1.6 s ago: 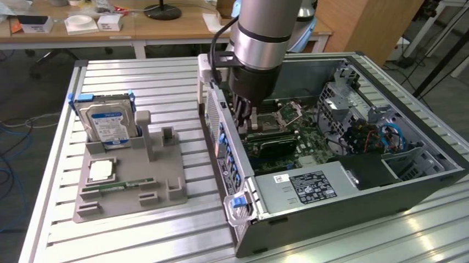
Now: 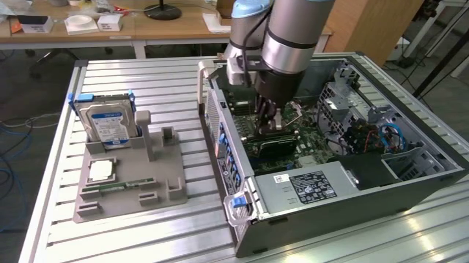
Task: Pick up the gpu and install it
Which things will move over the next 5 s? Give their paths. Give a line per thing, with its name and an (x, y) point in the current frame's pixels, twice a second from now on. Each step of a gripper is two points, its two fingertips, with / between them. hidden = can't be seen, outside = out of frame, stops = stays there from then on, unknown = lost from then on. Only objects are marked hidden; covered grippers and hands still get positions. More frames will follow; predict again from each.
gripper: (260, 138)/(260, 138) (269, 139)/(269, 139) (277, 140)/(277, 140) (280, 141)/(280, 141) (279, 142)/(279, 142) (279, 144)/(279, 144) (279, 143)/(279, 143) (281, 137)/(281, 137) (284, 130)/(284, 130) (285, 126)/(286, 126) (285, 126)/(286, 126)

